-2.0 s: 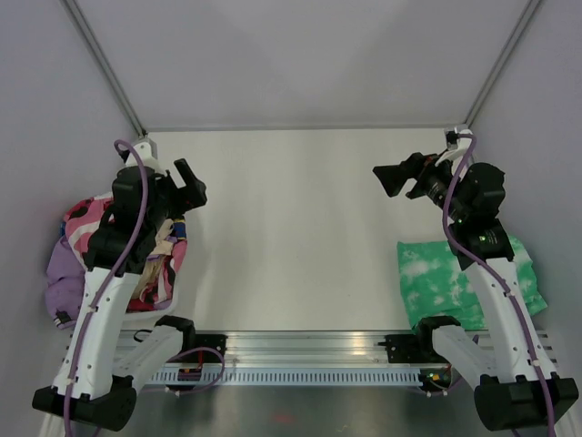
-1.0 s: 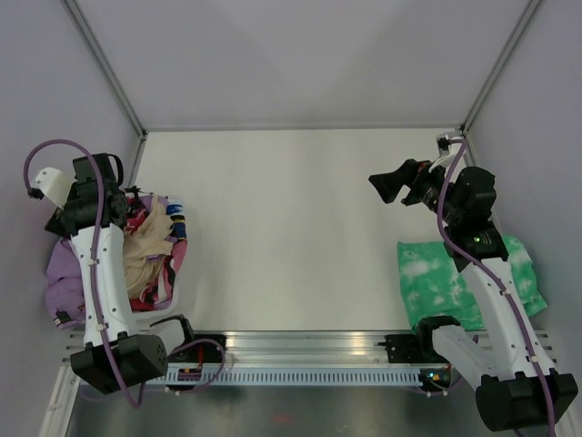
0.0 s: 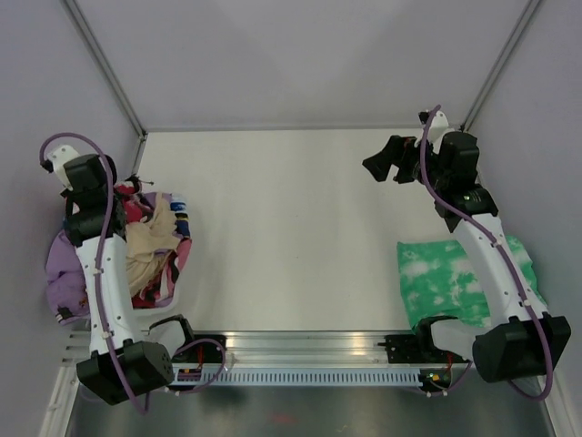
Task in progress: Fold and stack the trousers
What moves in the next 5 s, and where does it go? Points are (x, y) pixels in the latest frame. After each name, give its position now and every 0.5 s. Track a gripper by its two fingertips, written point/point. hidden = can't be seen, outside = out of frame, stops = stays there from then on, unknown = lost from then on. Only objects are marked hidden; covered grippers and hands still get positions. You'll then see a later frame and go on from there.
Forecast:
pink camouflage trousers: (131, 242) (141, 166) (190, 151) (264, 183) (257, 207) stops
beige trousers: (144, 246) (186, 261) (234, 296) (236, 297) (239, 297) (239, 297) (239, 298) (236, 284) (224, 223) (167, 231) (146, 264)
purple trousers: (91, 269) (102, 250) (96, 258) (102, 256) stops
blue and white patterned garment: (179, 217) hidden (102, 208) stops
robot's left gripper: (99, 197)/(101, 195) (100, 97)/(102, 96) (221, 34)/(222, 34) (342, 103)/(345, 103) (249, 200)/(279, 200) (222, 296)/(250, 287) (230, 295)/(260, 288) (245, 290)/(245, 290) (213, 176)/(213, 176) (54, 175)/(54, 175) (101, 268)/(111, 250)
robot's right gripper: (364, 162)/(389, 159) (369, 153)/(395, 153) (379, 154)/(406, 160) (431, 161)/(461, 179) (404, 174)/(433, 186) (391, 173)/(415, 185) (390, 186)/(413, 199) (387, 187)/(409, 201) (385, 185)/(407, 199) (379, 179)/(399, 191) (344, 174)/(366, 174)

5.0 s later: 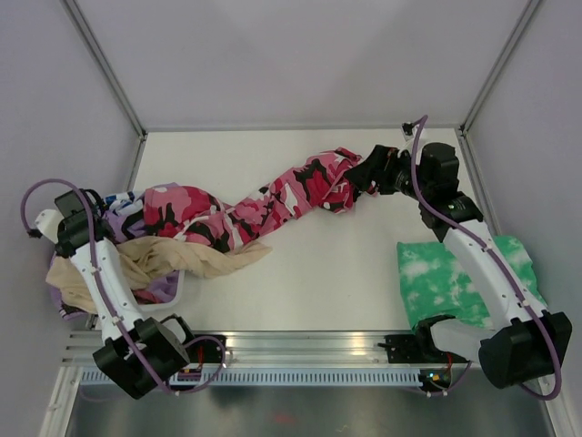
beige trousers: (145, 264) (153, 262) (152, 260) (150, 259) (149, 258) (141, 247) (123, 261) (118, 269) stops
robot's left gripper: (96, 263)/(98, 258) (132, 214)/(156, 193) (237, 256)/(268, 255) (218, 264)/(246, 260) (233, 260)/(233, 260) (152, 182)/(152, 182) (69, 242)/(69, 242) (96, 261)/(116, 228) (132, 204)/(155, 181) (135, 189)/(157, 168) (145, 187)/(167, 169)
robot's right gripper: (345, 173)/(367, 174) (341, 175)/(363, 177) (348, 181)/(370, 185) (351, 185)/(375, 189) (351, 185)/(375, 190) (348, 183)/(370, 189) (333, 185)/(353, 187) (266, 223)/(285, 209) (219, 224)/(239, 206) (205, 251)/(223, 231) (208, 243)/(227, 224)

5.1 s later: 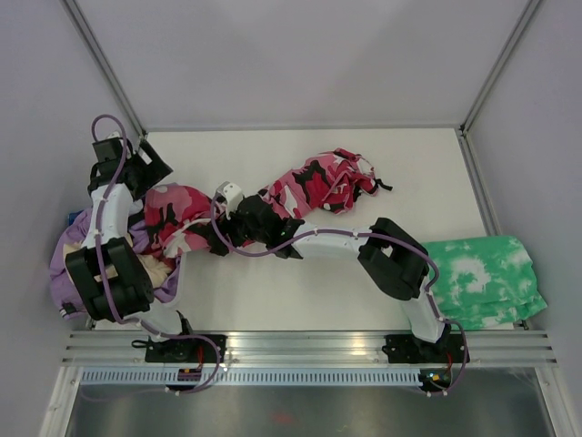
pink camouflage trousers: (256, 208) (252, 199) (253, 179) (277, 152) (320, 133) (315, 170) stops
beige trousers: (116, 269) (117, 266) (148, 253) (195, 238) (206, 233) (205, 233) (202, 239) (200, 239) (183, 250) (156, 257) (127, 263)
purple trousers: (102, 256) (108, 253) (141, 233) (181, 207) (175, 211) (173, 208) (171, 204) (170, 204) (158, 212) (140, 224) (122, 235)
white laundry basket: (129, 256) (130, 254) (153, 242) (187, 227) (190, 224) (190, 224) (187, 227) (186, 228) (170, 234) (151, 241) (130, 249)
blue and white patterned garment: (105, 205) (105, 205) (108, 205) hidden (127, 208) (127, 208) (127, 208) (127, 207) (122, 205) (113, 203) (104, 201)
robot's left gripper: (148, 188)/(170, 171) (161, 177)/(161, 177) (161, 97)/(161, 97) (211, 85)/(211, 85) (274, 54)/(274, 54) (253, 154)/(274, 144) (248, 208)/(265, 196) (257, 205)/(274, 195) (239, 222)/(253, 211) (204, 233)/(213, 225) (186, 209)/(200, 205)
robot's right gripper: (209, 242)/(227, 224) (220, 224)/(220, 224) (265, 152)/(265, 152) (307, 107)/(307, 107) (382, 55)/(382, 55) (328, 131)/(353, 131) (337, 132)/(365, 130) (338, 160)/(364, 159) (343, 172)/(370, 170) (342, 177)/(368, 175) (342, 180)/(368, 178)

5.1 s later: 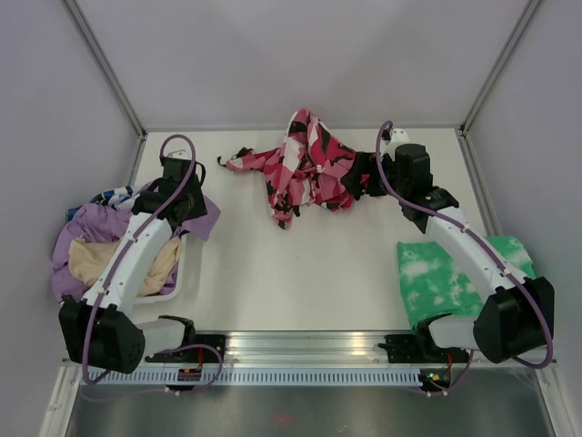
beige trousers: (124, 264) (124, 264) (123, 270) (116, 284) (109, 285) (101, 279) (106, 282) (116, 285) (116, 287) (113, 290) (107, 294)
purple trousers: (120, 237) (121, 237) (117, 242) (110, 252) (114, 250) (114, 244) (122, 246) (130, 249) (133, 249) (133, 251) (129, 255)
white laundry basket: (128, 249) (128, 250) (126, 256) (122, 270) (119, 267) (113, 264) (116, 268) (121, 271) (122, 272) (121, 275) (118, 279)
blue and white patterned garment: (103, 201) (102, 202) (98, 211) (92, 226) (98, 219) (102, 211) (102, 212) (103, 212) (103, 212) (102, 215) (103, 218)
robot's left gripper: (185, 212)/(199, 209) (177, 236)/(186, 233) (181, 238)/(182, 238) (173, 243)/(174, 243) (173, 243)/(174, 243) (170, 249)/(171, 249) (154, 258)/(174, 261) (149, 189)/(184, 181) (172, 172)/(192, 152) (154, 200)/(157, 174) (143, 198)/(151, 171)
robot's right gripper: (342, 180)/(368, 178) (341, 182)/(367, 180) (340, 184)/(366, 182) (338, 189)/(363, 188) (338, 187)/(364, 185) (339, 187)/(365, 186) (340, 189)/(366, 187) (340, 191)/(367, 191) (345, 202)/(372, 204) (348, 197)/(375, 198) (352, 194)/(380, 197)

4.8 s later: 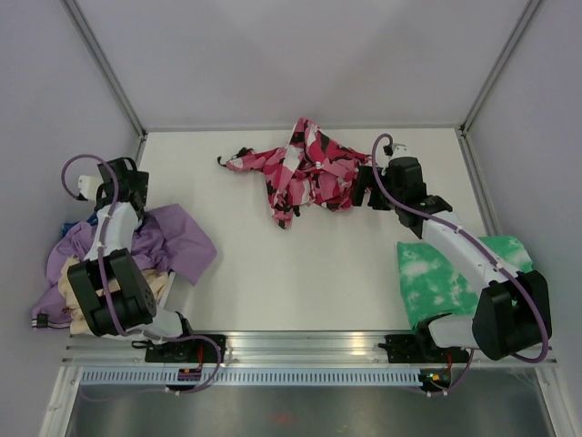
pink camouflage trousers: (312, 172) (312, 172) (312, 173) (309, 174) (300, 170) (291, 170) (290, 171) (300, 172) (310, 172) (312, 185) (309, 203)
robot's left gripper: (140, 206)/(143, 180) (229, 122)/(258, 120) (263, 203)/(290, 206) (256, 197)/(256, 197) (188, 126)/(188, 126) (168, 132)/(168, 132) (167, 132)/(167, 132) (162, 109)/(162, 109) (155, 130)/(155, 130) (156, 148)/(156, 148) (167, 184)/(171, 184)
robot's right gripper: (351, 195)/(378, 197) (367, 177)/(396, 183) (400, 194)/(429, 206) (391, 198)/(418, 209) (377, 180)/(400, 190) (362, 173)/(382, 184) (365, 181)/(377, 188) (381, 146)/(381, 146) (435, 55)/(435, 55) (427, 115)/(427, 115) (391, 210)/(407, 213)

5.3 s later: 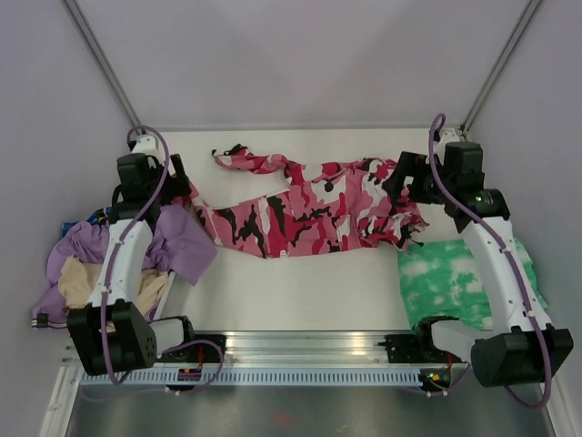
robot's left gripper: (158, 185)/(187, 179) (190, 149)/(219, 147) (189, 60)/(223, 59) (166, 59)/(200, 54) (139, 70)/(171, 58) (77, 90)/(116, 79) (60, 102)/(101, 93) (140, 112)/(174, 114) (219, 157)/(241, 151) (213, 144)/(234, 135) (213, 156)/(234, 147)
robot's right gripper: (383, 186)/(412, 190) (370, 159)/(394, 164) (374, 163)/(400, 168) (379, 166)/(406, 172) (382, 169)/(410, 175) (381, 170)/(409, 177) (385, 171)/(414, 177) (399, 174)/(427, 185) (413, 173)/(435, 190) (404, 181)/(422, 195) (411, 183)/(411, 183)

